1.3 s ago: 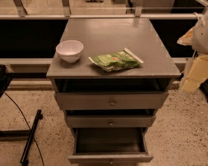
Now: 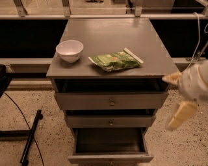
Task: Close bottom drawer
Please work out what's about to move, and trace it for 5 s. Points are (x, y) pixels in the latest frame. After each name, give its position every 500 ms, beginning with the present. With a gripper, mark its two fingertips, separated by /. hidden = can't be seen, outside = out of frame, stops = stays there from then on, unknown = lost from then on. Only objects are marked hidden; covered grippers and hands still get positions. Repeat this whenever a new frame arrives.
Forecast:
robot gripper with beige fingers: (162, 78)/(169, 128) (164, 83)/(169, 133) (151, 96)/(153, 145) (138, 108)/(137, 154) (136, 109)/(133, 152) (135, 112)/(131, 153) (132, 121)/(128, 160) (130, 128)/(125, 165) (128, 131)/(124, 165) (125, 140)/(123, 165) (124, 150)/(123, 165)

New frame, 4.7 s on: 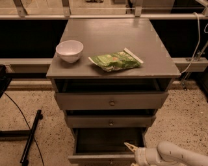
grey drawer with round knob: (110, 146) (110, 146) (110, 146) (110, 146) (110, 146) (110, 145) (110, 143) (110, 142) (110, 138) (110, 135) (110, 133)
robot gripper with beige fingers: (124, 143)/(122, 165) (124, 154)/(123, 165) (124, 164)/(124, 165) (124, 164)/(124, 165) (123, 163)/(123, 165) (121, 160)/(121, 162) (119, 158)/(119, 160) (118, 155)/(118, 156) (116, 148)/(115, 149) (116, 143)/(115, 144) (116, 140)/(115, 141)

